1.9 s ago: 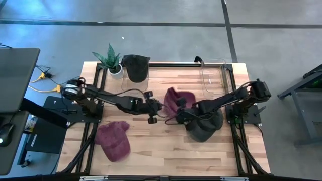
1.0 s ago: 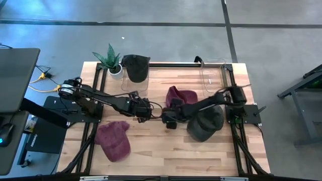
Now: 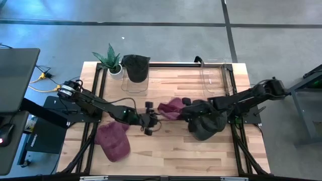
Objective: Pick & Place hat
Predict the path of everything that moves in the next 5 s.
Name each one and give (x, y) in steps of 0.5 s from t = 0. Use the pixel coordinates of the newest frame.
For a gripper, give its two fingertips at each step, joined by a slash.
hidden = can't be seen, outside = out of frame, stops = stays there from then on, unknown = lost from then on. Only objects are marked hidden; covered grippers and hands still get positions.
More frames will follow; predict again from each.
maroon baseball cap: (174, 109) (176, 109) (175, 110) (174, 110) (173, 108) (169, 110) (165, 111) (166, 121) (195, 96) (209, 70) (211, 70)
robot's left gripper: (161, 115)/(160, 119) (170, 115)/(168, 121) (167, 118)/(165, 123) (165, 121)/(165, 121) (161, 115)/(161, 116) (161, 115)/(161, 115) (161, 116)/(161, 116) (160, 118)/(158, 121) (155, 109)/(153, 115) (155, 107)/(154, 113) (153, 105)/(153, 112)
robot's right gripper: (176, 119)/(176, 118) (178, 117)/(178, 117) (178, 117)/(178, 116) (178, 117)/(178, 116) (178, 117)/(178, 115) (176, 119)/(175, 111) (168, 118)/(168, 110) (170, 126)/(170, 125) (195, 90)/(195, 90) (209, 63)/(209, 63) (215, 63)/(215, 63)

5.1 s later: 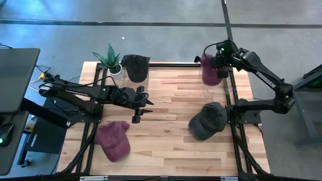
robot's left gripper: (153, 105)/(153, 111) (153, 104)/(153, 111) (153, 104)/(153, 111) (154, 104)/(153, 110) (154, 104)/(153, 110) (153, 103)/(153, 110) (153, 103)/(153, 110) (153, 103)/(153, 110) (153, 104)/(153, 110) (153, 104)/(152, 110) (161, 109)/(159, 115)
robot's right gripper: (215, 60)/(215, 60) (210, 67)/(210, 67) (208, 62)/(208, 61) (213, 64)/(212, 63) (209, 68)/(209, 68) (213, 65)/(211, 63) (208, 66)/(207, 66) (208, 63)/(208, 63) (209, 63)/(207, 60) (204, 65)/(204, 63) (202, 73)/(202, 73)

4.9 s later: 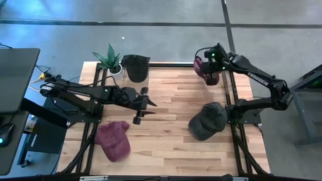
maroon baseball cap: (207, 71) (208, 76) (207, 78) (207, 80) (208, 80) (205, 77) (205, 77) (204, 78) (204, 77) (203, 75) (203, 73)
robot's left gripper: (157, 107)/(156, 113) (180, 84)/(180, 91) (197, 72)/(195, 82) (199, 79)/(198, 86) (200, 78)/(200, 79) (199, 67)/(199, 67) (198, 67)/(198, 67) (199, 72)/(199, 72) (198, 70)/(198, 70) (196, 72)/(196, 73) (193, 61)/(195, 65)
robot's right gripper: (200, 71)/(200, 70) (202, 77)/(202, 77) (200, 77)/(200, 77) (201, 78)/(201, 78) (209, 73)/(210, 68) (209, 74)/(211, 66) (209, 75)/(211, 69) (211, 74)/(213, 69) (205, 79)/(206, 76) (205, 74)/(206, 72) (208, 67)/(210, 65)

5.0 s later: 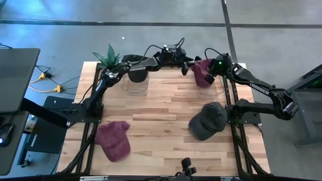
dark grey baseball cap: (208, 121) (208, 121) (208, 121) (208, 121) (207, 122) (199, 122) (176, 113) (174, 128) (172, 129) (173, 129) (170, 129)
robot's left gripper: (193, 61)/(195, 65) (185, 78)/(185, 82) (169, 123)/(169, 123) (162, 113)/(162, 113) (161, 113)/(161, 113) (163, 115)/(163, 115) (172, 122)/(171, 124) (177, 111)/(174, 122) (173, 125)/(168, 132) (168, 130)/(168, 131) (165, 130)/(164, 130)
robot's right gripper: (208, 67)/(210, 65) (198, 79)/(200, 77) (200, 108)/(200, 108) (217, 112)/(220, 109) (213, 118)/(217, 114) (205, 114)/(206, 114) (185, 117)/(185, 117) (179, 122)/(179, 122) (179, 123)/(178, 122) (178, 123)/(178, 121) (178, 120)/(174, 111)

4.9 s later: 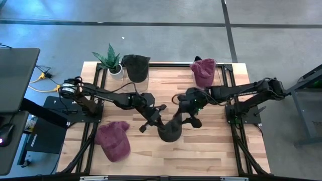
dark grey baseball cap: (171, 129) (170, 129) (170, 133) (169, 133) (169, 133) (167, 131) (167, 130) (169, 131) (168, 131) (159, 122) (146, 84)
robot's left gripper: (164, 130)/(164, 130) (164, 129)/(164, 129) (161, 129)/(160, 130) (161, 129)/(161, 130) (159, 130)/(159, 131) (165, 122)/(160, 128) (173, 118)/(168, 126) (171, 124)/(167, 130) (169, 126)/(169, 127) (160, 117)/(159, 117) (146, 78)/(146, 78)
robot's right gripper: (179, 124)/(175, 116) (178, 129)/(173, 121) (185, 134)/(184, 133) (178, 132)/(174, 125) (181, 137)/(179, 135) (175, 128)/(175, 127) (174, 125)/(174, 125) (176, 125)/(176, 125) (177, 128)/(177, 127) (182, 127)/(181, 123) (178, 121)/(179, 116)

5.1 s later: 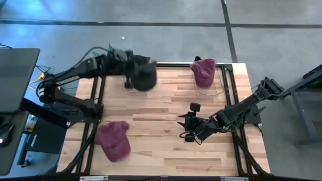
dark grey baseball cap: (143, 76) (139, 73) (137, 72) stops
maroon baseball cap: (113, 140) (113, 140) (113, 140) (113, 140) (113, 140) (113, 140) (145, 129) (149, 126) (154, 130) (169, 125) (168, 139)
robot's left gripper: (143, 70)/(143, 70) (138, 68)/(138, 68) (138, 68)/(138, 69) (135, 60)/(136, 66) (131, 89)/(132, 94) (110, 123)/(113, 129) (147, 120)/(148, 126) (142, 120)/(144, 126) (146, 128)/(148, 134) (155, 128)/(154, 135) (166, 125)/(165, 133)
robot's right gripper: (178, 121)/(179, 117) (178, 121)/(178, 117) (176, 121)/(177, 116) (176, 124)/(177, 119) (176, 124)/(177, 119) (176, 127)/(176, 122) (174, 130)/(174, 125) (164, 120)/(166, 114) (161, 126)/(161, 124) (170, 128)/(170, 128) (176, 134)/(176, 133)

